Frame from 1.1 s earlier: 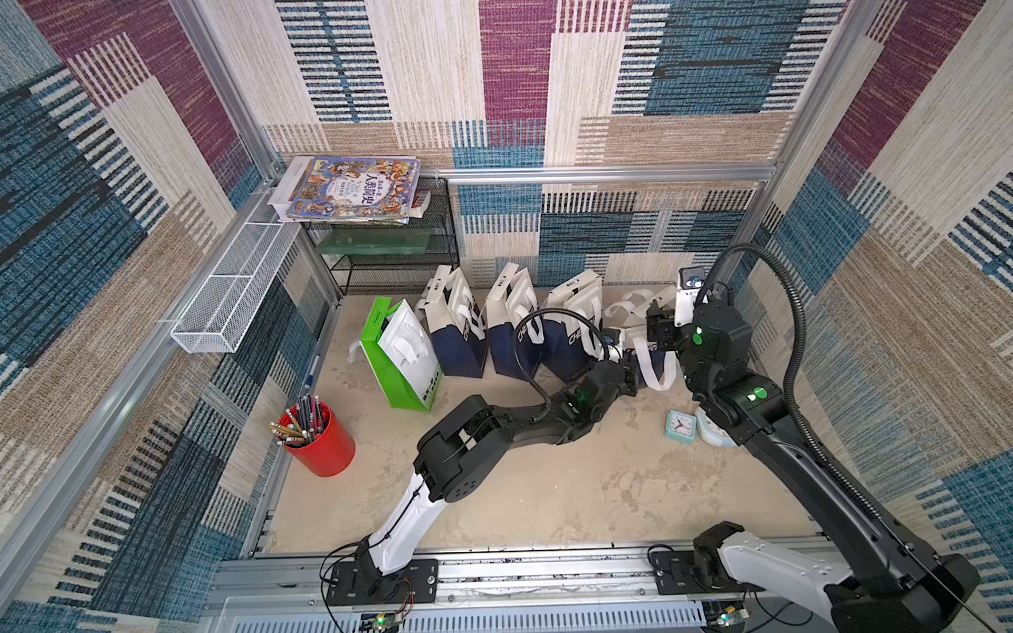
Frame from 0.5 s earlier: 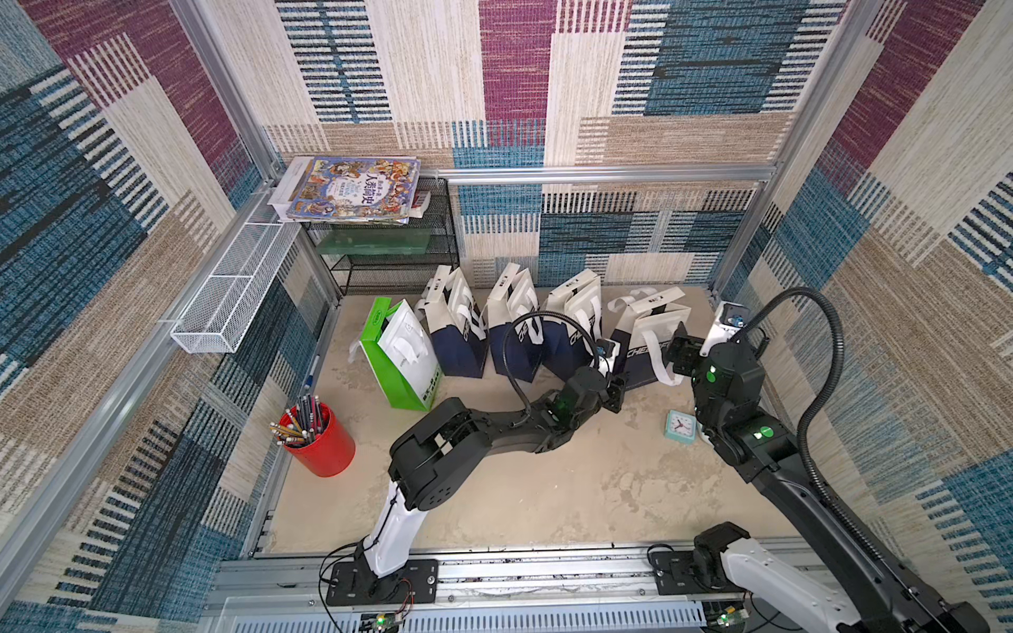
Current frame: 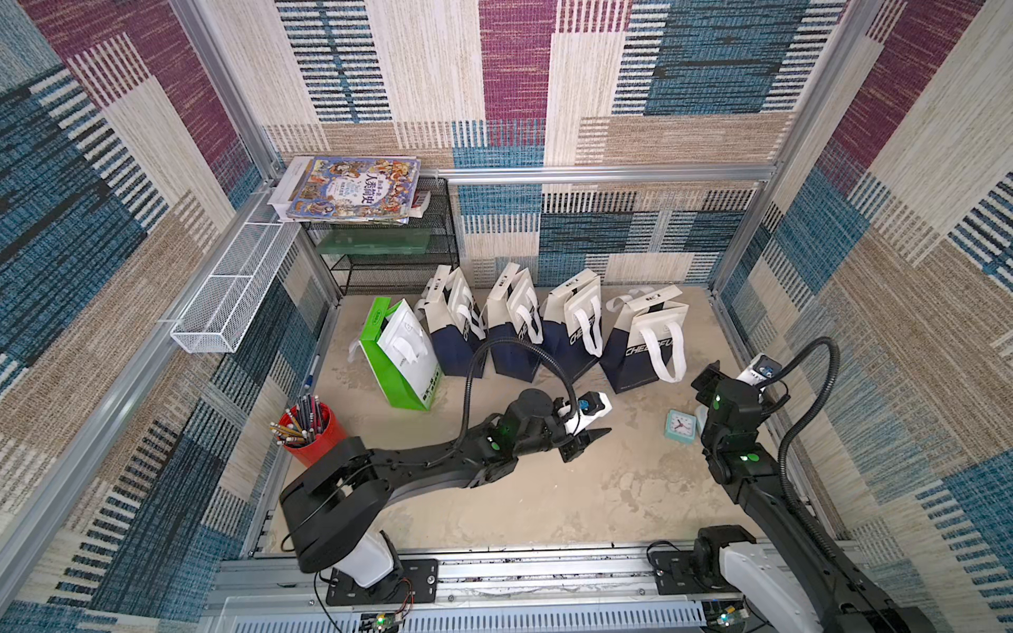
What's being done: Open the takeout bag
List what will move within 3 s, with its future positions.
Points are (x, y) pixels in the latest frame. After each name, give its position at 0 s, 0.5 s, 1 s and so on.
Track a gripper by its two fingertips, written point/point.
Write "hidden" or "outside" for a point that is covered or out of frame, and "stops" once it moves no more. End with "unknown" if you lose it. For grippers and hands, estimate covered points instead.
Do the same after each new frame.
robot's left gripper: (601, 412)/(608, 429) (492, 405)/(505, 414) (394, 410)/(416, 408) (358, 413)/(381, 407) (368, 391)/(391, 386) (383, 382)/(405, 379) (381, 380)/(418, 377)
robot's right gripper: (717, 363)/(757, 388) (703, 363)/(741, 384) (681, 363)/(722, 377) (665, 369)/(705, 377) stops

